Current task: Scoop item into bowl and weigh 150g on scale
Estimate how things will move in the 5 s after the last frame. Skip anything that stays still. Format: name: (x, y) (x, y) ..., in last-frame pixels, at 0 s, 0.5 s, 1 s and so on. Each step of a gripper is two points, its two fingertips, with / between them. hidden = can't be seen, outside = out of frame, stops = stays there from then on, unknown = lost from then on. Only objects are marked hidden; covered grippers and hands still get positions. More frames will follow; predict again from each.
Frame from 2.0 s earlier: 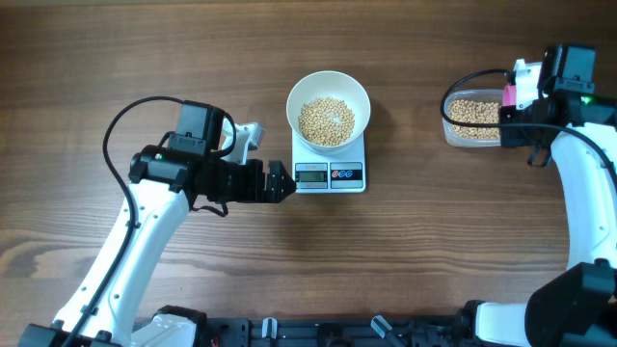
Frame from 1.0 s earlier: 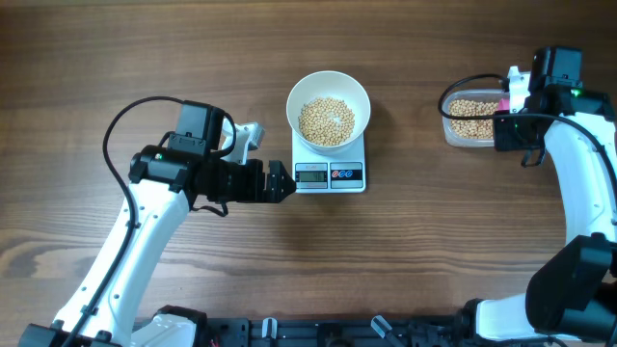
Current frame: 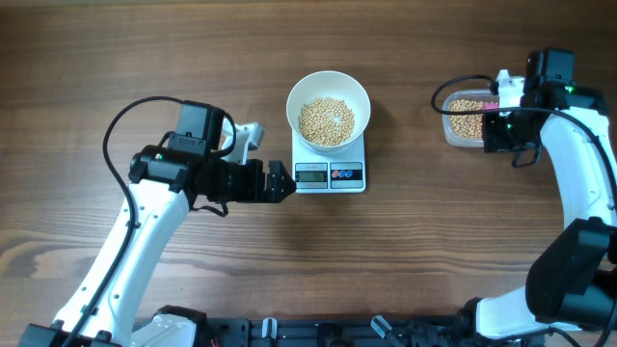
pink scoop: (491, 115) (483, 118) (476, 119) (480, 120) (479, 119) (478, 118) (478, 118) (485, 115) (494, 113) (502, 111) (507, 109)
robot's right gripper: (493, 140)/(494, 140) (481, 140)/(481, 140) (475, 139)/(475, 139) (480, 141)/(481, 141) (484, 138)/(484, 138) (480, 140)/(480, 141) (476, 142)/(476, 142) (494, 140)/(494, 140) (508, 146)/(509, 146) (520, 145)/(520, 145) (518, 141)/(518, 141)

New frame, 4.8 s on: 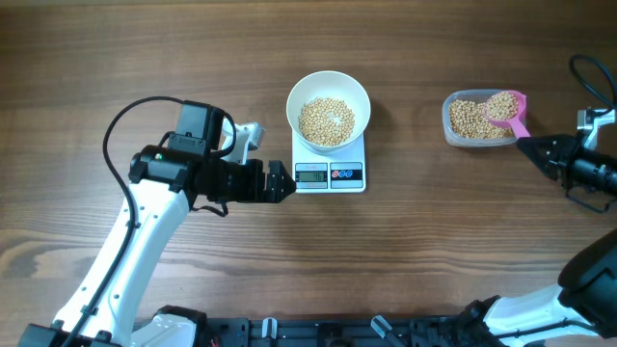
pink scoop: (507, 110) (506, 107) (504, 102) (486, 85) (416, 71) (367, 70) (344, 76) (343, 79) (346, 84) (347, 80) (370, 67)
robot's right gripper: (519, 142)/(519, 142) (518, 140)/(518, 140) (519, 135)/(519, 135) (496, 119)/(496, 119) (435, 108)/(435, 108) (390, 98)/(390, 98) (363, 110)/(364, 110) (360, 113)/(360, 112) (373, 120)/(373, 119) (363, 124)/(363, 124) (392, 100)/(393, 99)

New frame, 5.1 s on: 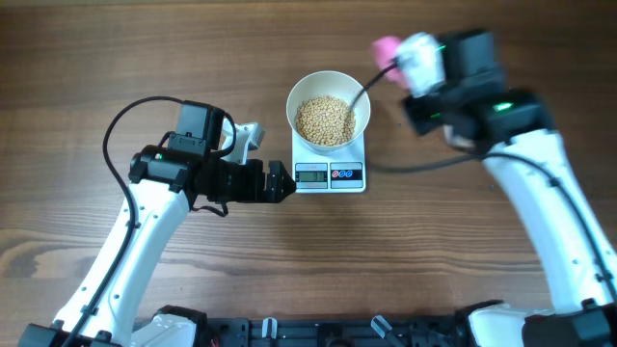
pink scoop: (391, 57) (517, 83) (519, 97) (517, 97) hidden hidden hidden (480, 117) (478, 119) stops
robot's right gripper: (420, 94)/(420, 93) (523, 115)/(524, 115) (525, 126)/(526, 126) (514, 133)/(514, 133) (506, 141)/(507, 141) (501, 144)/(501, 144) (485, 145)/(485, 145) (473, 143)/(474, 143) (486, 140)/(486, 140) (482, 143)/(482, 143) (474, 141)/(474, 141)

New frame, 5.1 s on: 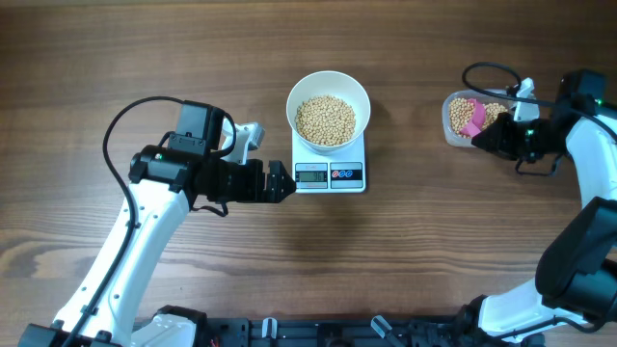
pink scoop: (474, 118) (474, 117) (476, 115) (483, 113) (491, 111) (486, 108) (435, 102) (386, 95) (365, 89) (348, 90) (339, 95)
robot's right gripper: (474, 141)/(475, 141) (490, 143)/(491, 143) (486, 142)/(486, 142) (501, 142)/(501, 142) (511, 145)/(511, 146) (506, 140)/(506, 141) (455, 130)/(455, 131) (409, 127)/(409, 127) (376, 117)/(376, 117) (372, 119)/(372, 119) (359, 123)/(359, 123)

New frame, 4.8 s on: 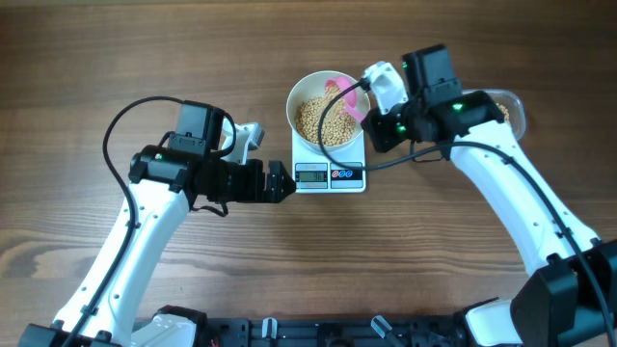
pink scoop: (343, 95) (333, 94) (332, 84) (331, 73) (397, 75) (480, 80) (485, 94) (490, 109) (484, 115) (476, 117) (477, 121)
robot's right gripper: (364, 124)/(365, 124) (357, 124)/(358, 123) (355, 122)/(355, 121) (359, 103)/(360, 103) (382, 110)/(382, 110) (489, 114)/(489, 114) (521, 131)/(521, 131) (497, 140)/(497, 140) (487, 146)/(487, 146) (470, 146)/(470, 146) (481, 145)/(482, 145)

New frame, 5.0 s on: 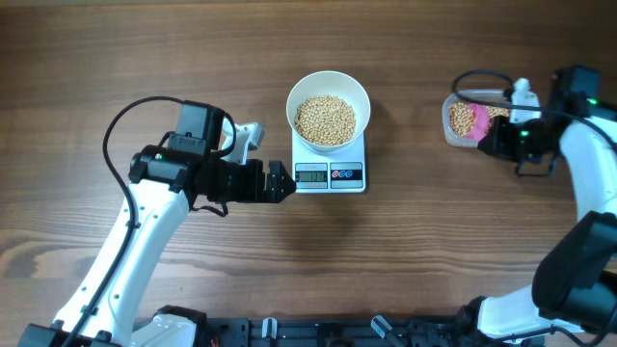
pink scoop: (477, 121) (494, 115) (491, 105) (462, 96) (390, 81) (345, 69) (350, 75) (352, 85) (350, 92) (352, 87) (349, 80)
robot's right gripper: (481, 145)/(482, 145) (502, 140)/(503, 141) (506, 142)/(506, 142) (494, 126)/(494, 126) (410, 116)/(410, 117) (370, 100)/(370, 100) (378, 105)/(379, 105) (371, 111)/(372, 111) (367, 113)/(368, 113) (372, 116)/(372, 116) (372, 107)/(372, 106)

